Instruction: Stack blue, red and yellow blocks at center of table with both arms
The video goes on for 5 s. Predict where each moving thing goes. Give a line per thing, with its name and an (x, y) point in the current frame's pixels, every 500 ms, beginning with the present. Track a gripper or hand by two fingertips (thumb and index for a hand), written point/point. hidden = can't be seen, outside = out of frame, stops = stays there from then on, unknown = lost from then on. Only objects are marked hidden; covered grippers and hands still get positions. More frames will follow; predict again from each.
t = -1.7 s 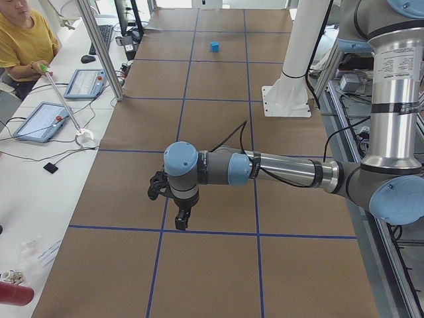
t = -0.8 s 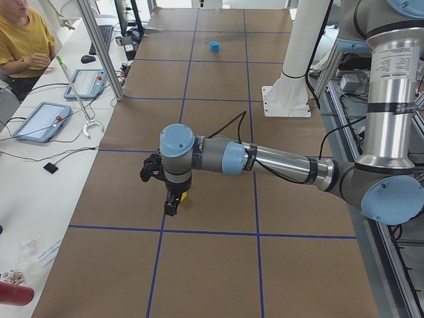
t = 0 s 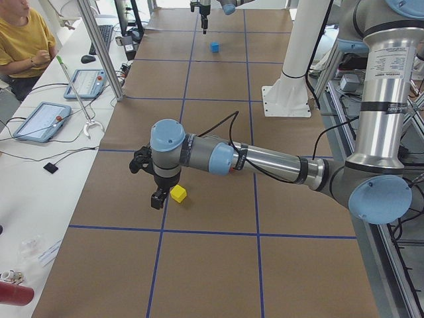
blue block: (215, 47) (215, 47) (214, 47) (208, 50) (202, 54) (196, 70) (199, 81) (203, 93) (205, 97) (205, 97) hidden
human hand on the left: (47, 52)/(50, 57) (46, 61)/(49, 65) (44, 67)/(46, 71) (29, 43)/(26, 39) (16, 21)/(8, 12) (13, 15)/(4, 6) (12, 14)/(3, 6) (11, 14)/(2, 6) (18, 34)/(12, 31) (31, 70)/(30, 74) (34, 87)/(34, 93)
robot's left gripper: (160, 206)/(173, 185) (161, 206)/(174, 185) (161, 206)/(174, 185) (162, 205)/(174, 185) (163, 205)/(175, 185) (163, 206)/(175, 185) (163, 206)/(175, 185) (163, 206)/(175, 185) (163, 205)/(175, 184) (165, 181)/(175, 162) (185, 157)/(187, 140)
robot's right gripper: (204, 35)/(202, 30) (210, 46)/(207, 41) (214, 49)/(211, 44) (214, 51)/(213, 48) (202, 57)/(201, 53) (194, 74)/(194, 70) (197, 94)/(198, 89) (202, 99)/(203, 94) (198, 96)/(200, 87) (182, 70)/(184, 62) (177, 39)/(176, 32)

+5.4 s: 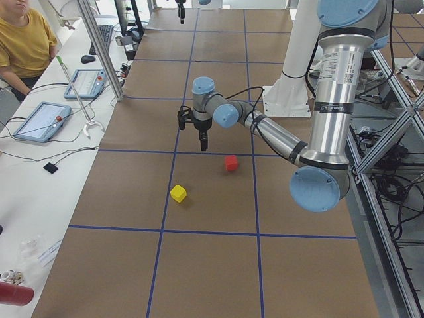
red block: (231, 163) (231, 163) (231, 162) (231, 160) (231, 157) (225, 141) (216, 115) (209, 97) (207, 93) (205, 89) (205, 89)
robot's left gripper: (203, 151)/(202, 136) (219, 158)/(217, 144) (228, 163)/(227, 149) (229, 168)/(228, 155) (228, 167)/(227, 159) (225, 149)/(225, 141) (215, 117)/(215, 110) (204, 98)/(204, 92) (201, 93)/(202, 88) stops
robot's right gripper: (182, 25)/(180, 19) (185, 21)/(183, 15) (186, 21)/(184, 15) (186, 21)/(184, 15) (186, 21)/(184, 15) (187, 21)/(184, 16) (191, 21)/(189, 15) (194, 17)/(192, 11) stops

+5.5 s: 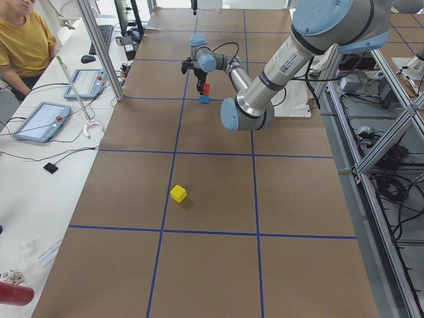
yellow block: (178, 193) (178, 193) (178, 193) (178, 193) (178, 193) (178, 193) (178, 193) (178, 193) (178, 193) (178, 192) (178, 182)
robot's left gripper: (202, 95)/(204, 89) (202, 95)/(204, 89) (201, 95)/(203, 89) (201, 95)/(203, 89) (200, 96)/(202, 89) (200, 95)/(203, 85) (196, 98)/(200, 87) (182, 133)/(191, 121) (169, 180)/(183, 166) (167, 198)/(179, 182) (175, 197)/(185, 182)

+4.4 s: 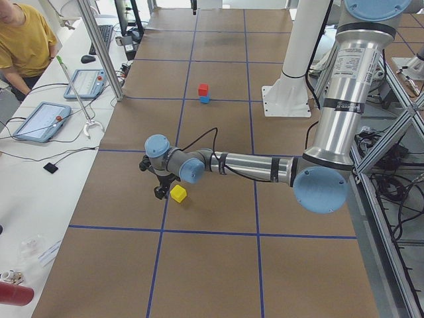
yellow block: (178, 193) (178, 184) (178, 174) (178, 165) (188, 120) (197, 90) (201, 81) stops
human hand on the right: outside outside outside outside outside outside outside (22, 32)/(17, 37) (5, 17)/(0, 20) stops
robot's left gripper: (166, 197)/(178, 182) (174, 197)/(184, 182) (178, 194)/(185, 185) (175, 172)/(181, 164) (183, 125)/(185, 118) (197, 93)/(197, 87) (201, 87)/(202, 81) stops

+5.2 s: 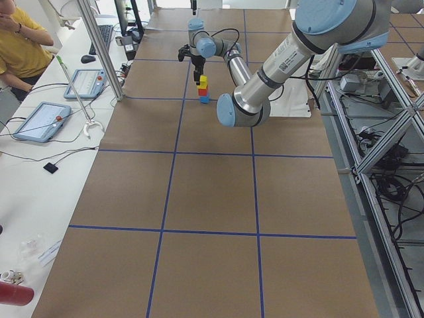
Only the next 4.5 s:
human hand on the right: (5, 17)/(0, 19) (8, 18)/(0, 20) (6, 15)/(0, 14) (4, 11)/(0, 8) outside outside outside outside outside outside
robot's left gripper: (198, 85)/(201, 76) (192, 94)/(197, 83) (179, 129)/(189, 116) (173, 182)/(185, 165) (187, 219)/(196, 198) (200, 223)/(205, 199) stops
robot's right gripper: (194, 16)/(192, 10) (194, 15)/(193, 10) (200, 9)/(198, 3) (209, 4)/outside (209, 2)/outside stops

